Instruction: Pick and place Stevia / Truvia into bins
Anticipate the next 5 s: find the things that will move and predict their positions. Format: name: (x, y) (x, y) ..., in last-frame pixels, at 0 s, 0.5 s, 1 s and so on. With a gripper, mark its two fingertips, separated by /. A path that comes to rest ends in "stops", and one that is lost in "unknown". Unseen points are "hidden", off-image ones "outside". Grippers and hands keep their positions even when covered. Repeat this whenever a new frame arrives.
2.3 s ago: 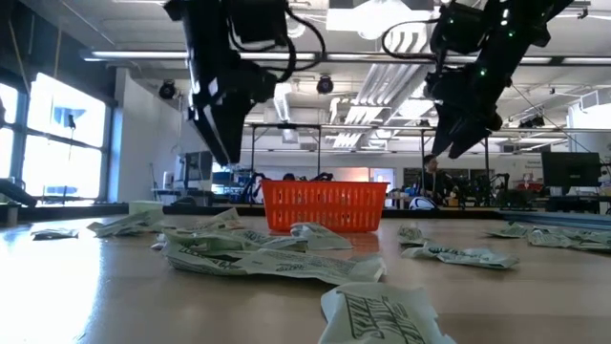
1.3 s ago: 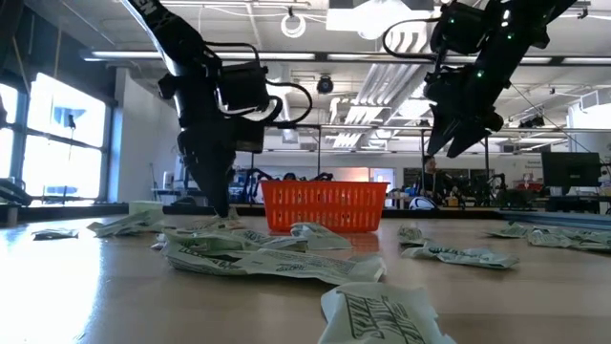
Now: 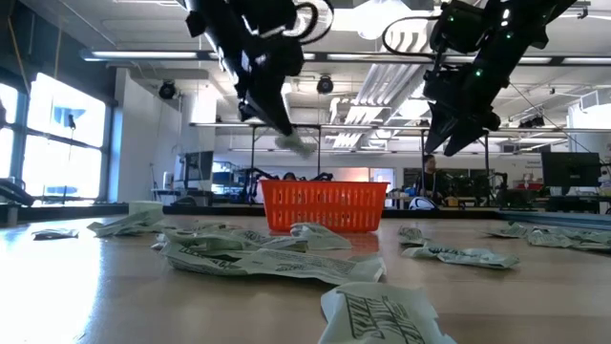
pale green sweetener packet: (212, 228) (212, 228) (212, 228) (212, 228) (210, 226) (224, 198) (268, 159) (305, 202) hidden hidden hidden
pale green sweetener packet: (510, 231) (510, 231) (510, 231) (510, 231) (510, 231) (510, 231) (510, 231) (510, 231) (510, 231) (509, 231) (496, 226)
robot's left gripper: (291, 136)/(292, 135) (217, 152)/(235, 146) (205, 202)/(228, 200) (207, 229)/(229, 226) (208, 233)/(212, 233) (211, 226)/(215, 226) (283, 141)/(285, 140) (297, 171)/(313, 161) (236, 150)/(252, 141) (203, 153)/(210, 152) (178, 156)/(181, 160)
robot's right gripper: (425, 152)/(443, 157) (426, 153)/(441, 156) (423, 151)/(438, 153) (425, 153)/(440, 154) (426, 153)/(441, 154) (426, 153)/(441, 154) (423, 151)/(437, 153) (445, 159)/(447, 164) (490, 204)/(463, 206) (507, 239)/(476, 230) (495, 240)/(489, 235)

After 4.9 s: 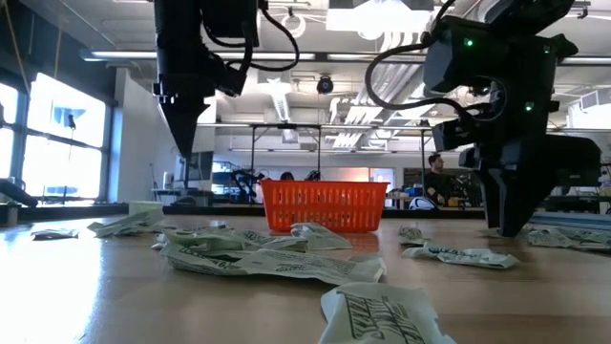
pale green sweetener packet: (506, 231) (454, 205) (374, 161) hidden hidden hidden hidden hidden hidden hidden hidden
pale green sweetener packet: (145, 212) (145, 212) (145, 212) (145, 212) (145, 212) (129, 216) (146, 197) (160, 197) (147, 221) (174, 222) (187, 223)
pale green sweetener packet: (129, 224) (129, 224) (129, 224) (129, 224) (129, 224) (126, 223) (151, 201) (167, 202) (158, 227) stops
pale green sweetener packet: (218, 226) (218, 226) (218, 226) (218, 226) (218, 226) (218, 226) (226, 228) (233, 229) stops
robot's left gripper: (185, 153)/(188, 157) (153, 147)/(161, 146) (124, 167)/(132, 161) (133, 184)/(145, 172) (146, 196)/(156, 186) (135, 229)/(146, 221) (169, 201)/(172, 198) (160, 195)/(170, 187) (146, 207)/(165, 194) (167, 212)/(170, 210) (175, 210)/(180, 206)
robot's right gripper: (501, 241)/(490, 234) (457, 209)/(458, 210) (363, 143)/(364, 143) (335, 163)/(349, 171) (353, 165)/(366, 169) (363, 178)/(373, 180) (356, 152)/(366, 156) (367, 134)/(378, 139) (367, 134)/(377, 139) (368, 135)/(379, 139) (375, 139)/(384, 142)

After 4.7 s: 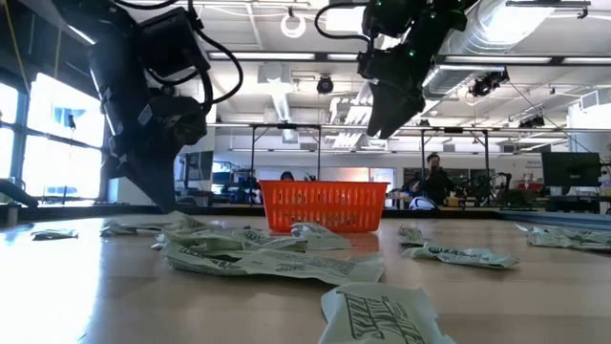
pale green sweetener packet: (186, 223) (188, 223) (218, 196) (250, 168) (275, 161) (292, 173) (310, 186) stops
pale green sweetener packet: (237, 229) (237, 229) (237, 229) (237, 229) (237, 229) (237, 229) (237, 229) (237, 229) (240, 218) (249, 186) (255, 164)
red plastic basket: (324, 205) (324, 205) (329, 201) (334, 195) (341, 196) (347, 201) (354, 206) stops
robot's left gripper: (172, 211)/(175, 209) (169, 214)/(187, 201) (188, 227)/(205, 214) (228, 188)/(231, 186) (258, 158)/(259, 157) (305, 133)/(307, 131) (271, 155)/(283, 139) (249, 190)/(245, 183) (237, 231)/(227, 230) (232, 230)/(232, 230) (287, 144)/(287, 143)
robot's right gripper: (369, 136)/(380, 140) (375, 139)/(384, 142) (375, 139)/(385, 142) (375, 121)/(386, 123) (394, 118)/(403, 121) (400, 120)/(406, 122) (399, 120)/(404, 122) (395, 123)/(396, 126) (401, 125)/(402, 126) (404, 124)/(409, 120) (437, 141)/(445, 132)

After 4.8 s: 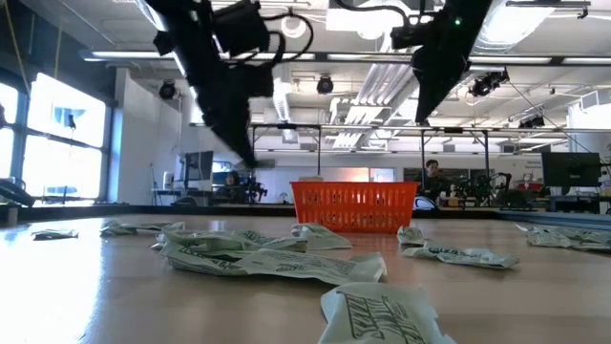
red plastic basket: (354, 206) (354, 206) (348, 206) (339, 205) stops
robot's left gripper: (257, 165)/(257, 165) (321, 154)/(321, 153) (320, 198)/(324, 196) (274, 129)/(282, 119) (225, 139)/(234, 132) stops
robot's right gripper: (419, 124)/(426, 116) (456, 147)/(467, 141) (449, 142)/(459, 135) (499, 188)/(495, 187) (549, 221)/(569, 221) (545, 236)/(562, 235) (561, 237)/(561, 237) (556, 192)/(557, 192) outside (583, 228)/(573, 223) (609, 231)/(584, 224)

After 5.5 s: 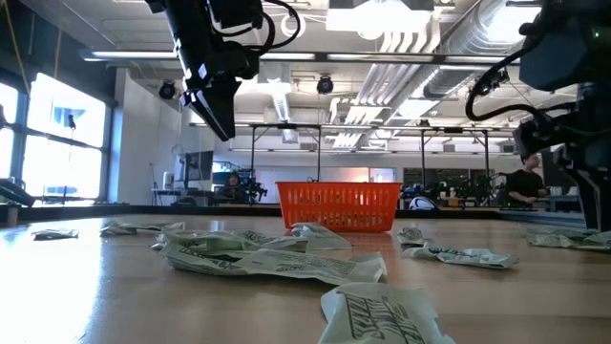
pale green sweetener packet: (153, 227) (153, 227) (153, 227) (153, 227) (154, 227) (155, 227) (164, 219) (200, 180) (296, 124) hidden hidden
pale green sweetener packet: (117, 228) (117, 228) (117, 228) (117, 228) (118, 228) (119, 228) (123, 228) (141, 226) stops
pale green sweetener packet: (582, 234) (579, 232) (520, 186) (368, 144) hidden hidden hidden hidden hidden hidden hidden
robot's left gripper: (226, 139)/(233, 136) (226, 139)/(233, 136) (225, 140)/(233, 135) (216, 138)/(223, 132) (169, 159)/(175, 149) (167, 199)/(156, 193) (171, 231)/(162, 231) (215, 183)/(215, 183) (302, 125)/(303, 124) (304, 179)/(314, 171) (160, 192)/(149, 191)
robot's right gripper: outside/(601, 234) outside (534, 191)/(534, 191) (374, 152)/(374, 153) (345, 167)/(353, 173) (376, 153)/(382, 156) (377, 155)/(382, 153) (382, 134)/(388, 133) (391, 117)/(395, 116) (394, 117)/(396, 117) (387, 113)/(385, 116)

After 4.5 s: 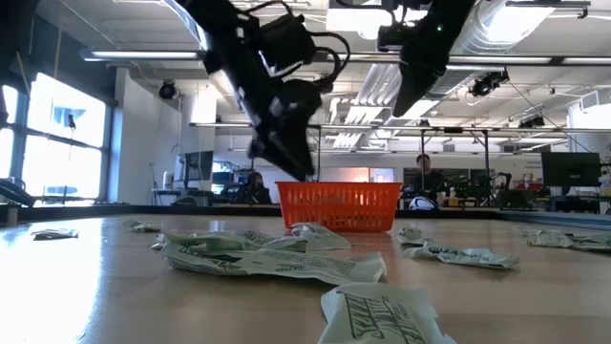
pale green sweetener packet: (141, 226) (141, 226) (143, 226) (179, 203) (300, 125) (339, 176) hidden hidden hidden hidden hidden
pale green sweetener packet: (544, 235) (544, 235) (544, 235) (544, 235) (544, 235) (544, 235) (544, 235) (544, 235) (547, 234) (438, 157) hidden
robot's left gripper: (304, 179)/(314, 171) (160, 192)/(149, 191) (152, 228)/(132, 230) (159, 218)/(156, 219) (304, 132)/(304, 131) (327, 175)/(332, 172) (282, 160)/(287, 154) (214, 147)/(217, 143) (133, 162)/(139, 156) (101, 179)/(104, 169) (79, 201)/(87, 192)
robot's right gripper: (394, 117)/(396, 117) (387, 113)/(385, 116) (387, 111)/(387, 115) (400, 116)/(403, 115) (466, 152)/(458, 150) (494, 173)/(475, 170) (526, 204)/(540, 205) (536, 244)/(558, 238) (548, 253)/(554, 252) (420, 150)/(421, 150) (351, 153)/(362, 162)

